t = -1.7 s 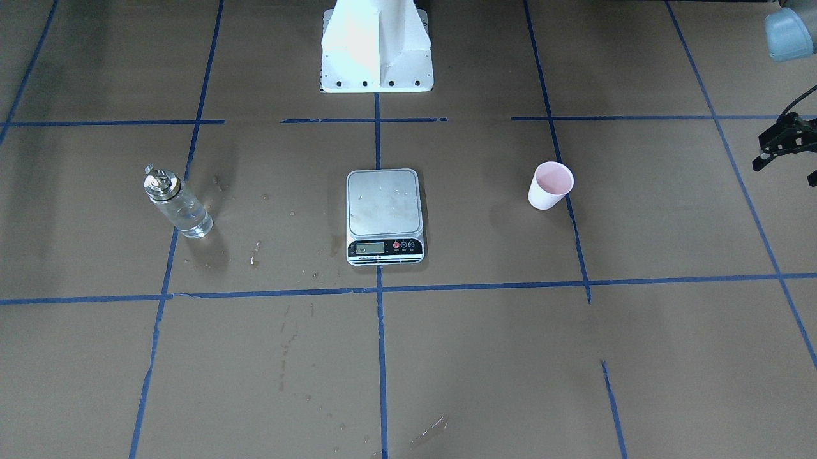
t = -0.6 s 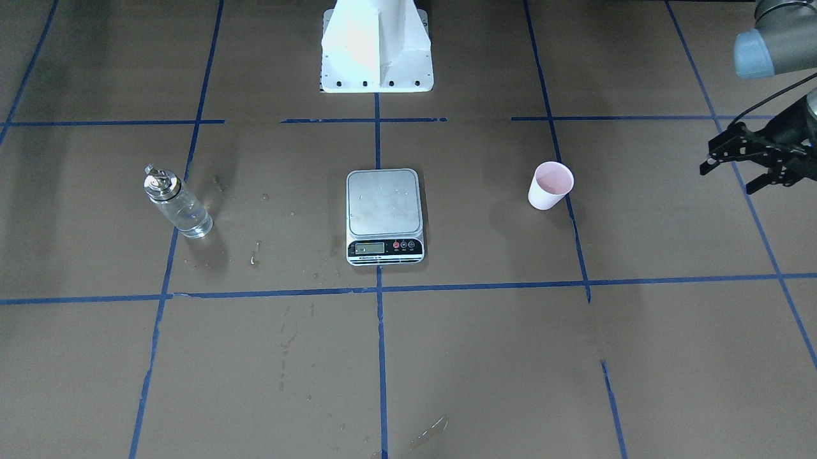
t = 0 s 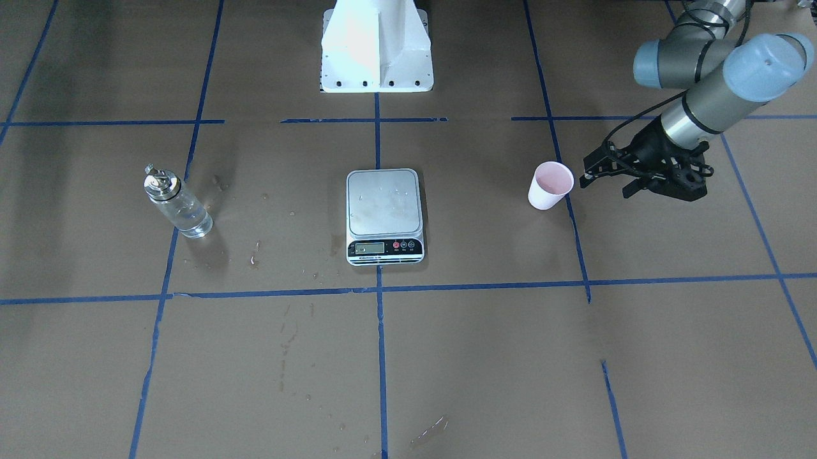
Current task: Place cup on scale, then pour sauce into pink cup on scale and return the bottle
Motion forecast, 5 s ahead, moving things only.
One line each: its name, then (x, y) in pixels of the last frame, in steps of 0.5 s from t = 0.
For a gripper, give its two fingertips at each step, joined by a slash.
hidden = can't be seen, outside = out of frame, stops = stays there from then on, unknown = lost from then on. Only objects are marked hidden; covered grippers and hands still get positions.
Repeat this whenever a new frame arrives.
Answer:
pink cup: (550, 186) (550, 186) (550, 186) (550, 186) (534, 182) (500, 181) (452, 184) (405, 186) (383, 189) stops
robot's left gripper: (622, 195)/(582, 185) (595, 187)/(556, 179) (585, 186)/(548, 178) (573, 186)/(549, 180) (554, 182)/(553, 181) (478, 177)/(476, 177) (413, 178)/(411, 178) (401, 179)/(399, 179) (400, 185)/(399, 185) (402, 180)/(385, 181) (417, 185)/(391, 185)
robot's right gripper: outside outside outside outside outside outside outside outside outside outside (38, 184)/outside

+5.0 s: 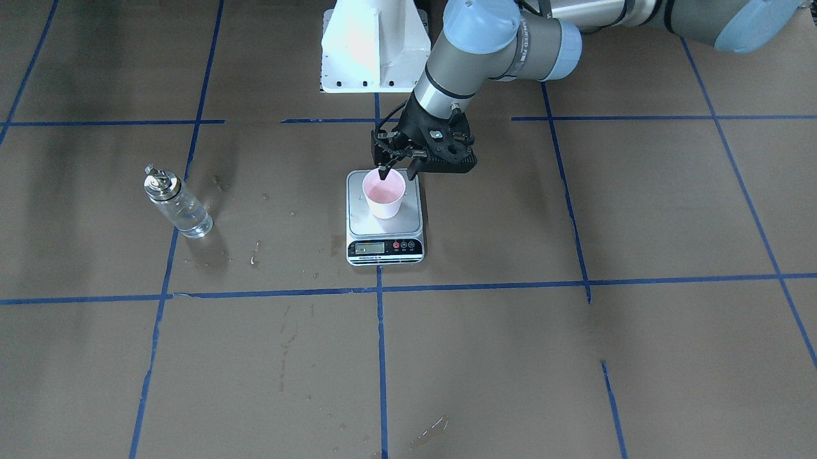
robot's left gripper: (416, 184)/(389, 184) (429, 193)/(402, 193) (440, 202)/(413, 202) (488, 224)/(461, 224) (556, 241)/(528, 240) stops
robot's right gripper: (33, 186)/outside (134, 143)/(96, 160) (181, 115)/(138, 131) (205, 132)/(160, 142) (200, 146)/(153, 151) (203, 161)/(155, 164) (210, 169)/(162, 172) (209, 174)/(161, 177) (199, 186)/(150, 187) (207, 197)/(158, 197) (206, 200)/(158, 200)

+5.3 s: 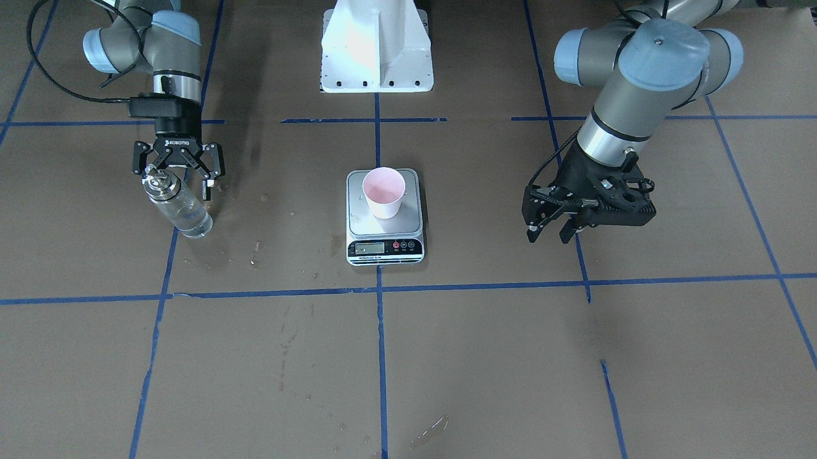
clear glass bottle with metal spout: (179, 204) (179, 204) (179, 204) (180, 204) (187, 202) (212, 195) (238, 188) (261, 182) (272, 183) (280, 184) (279, 185)
robot's right gripper: (205, 201)/(156, 201) (199, 207)/(150, 206) (204, 212)/(154, 211) (203, 219)/(162, 219) (206, 217)/(170, 220) (229, 211)/(190, 211) (262, 210)/(225, 205) (275, 201)/(241, 194) (294, 193)/(264, 184) (292, 203)/(264, 190) (287, 206)/(263, 189)

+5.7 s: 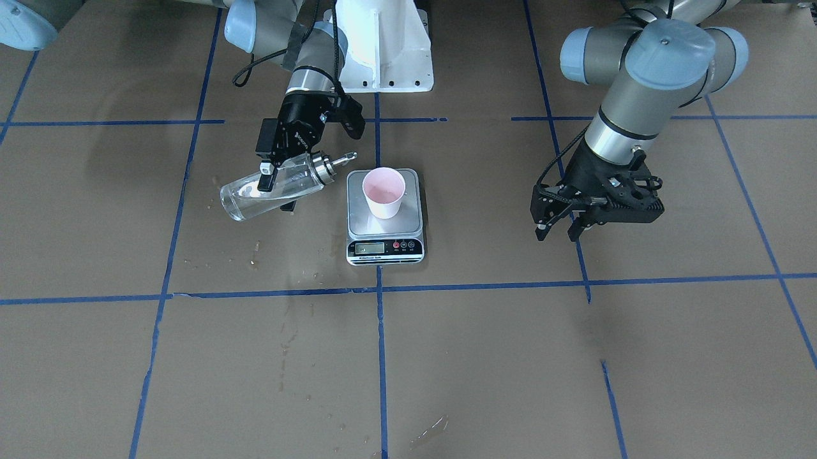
clear glass bottle with metal spout: (278, 186) (282, 186) (285, 186) (288, 186) (288, 185) (288, 184) (287, 183) (284, 183) (282, 185) (281, 188) (256, 188)
robot's right gripper: (287, 206)/(268, 189) (292, 205)/(277, 187) (292, 206)/(282, 188) (291, 206)/(285, 188) (291, 205)/(288, 185) (289, 204)/(288, 184) (288, 204)/(289, 183) (290, 204)/(283, 183) (293, 205)/(271, 189) (308, 207)/(273, 202) (268, 209)/(231, 206)

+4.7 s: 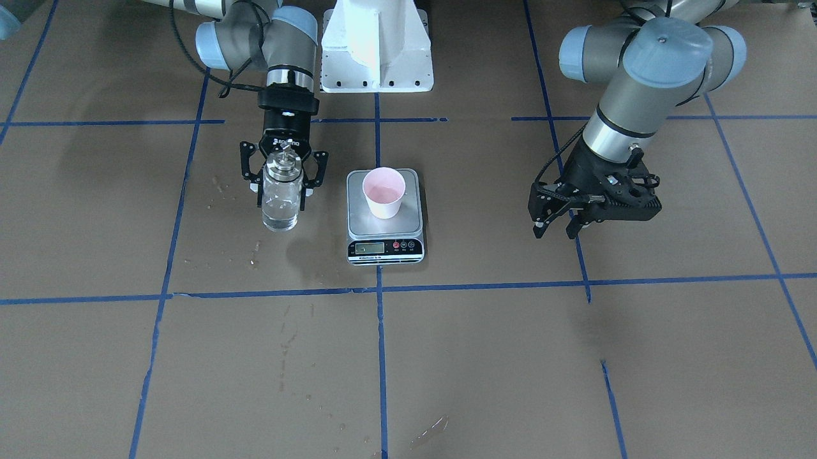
clear glass bottle with metal spout: (281, 189) (237, 189) (184, 200) (179, 199) (180, 199) (178, 199) (177, 200) stops
robot's right gripper: (302, 208)/(266, 205) (239, 214)/(203, 210) (202, 221)/(171, 215) (194, 222)/(162, 214) (196, 222)/(164, 213) (193, 223)/(162, 214) (191, 223)/(161, 214) (187, 223)/(157, 214) (195, 222)/(151, 208) (199, 214)/(155, 202) (201, 197)/(157, 186)

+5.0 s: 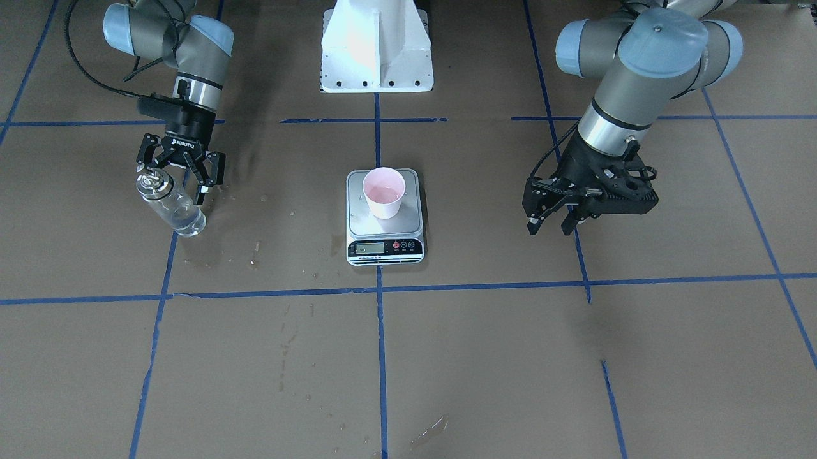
robot's left gripper: (560, 232)/(529, 232) (559, 231)/(528, 231) (558, 229)/(526, 228) (557, 230)/(526, 229) (570, 241)/(539, 238) (620, 259)/(587, 254) (713, 266)/(679, 259) (775, 245)/(741, 235) (765, 216)/(738, 206) (795, 203)/(767, 196) outside
robot's right gripper: (200, 197)/(156, 187) (195, 185)/(149, 175) (157, 180)/(110, 171) (130, 184)/(82, 175) (87, 211)/(36, 205) (21, 234)/outside outside outside outside outside outside

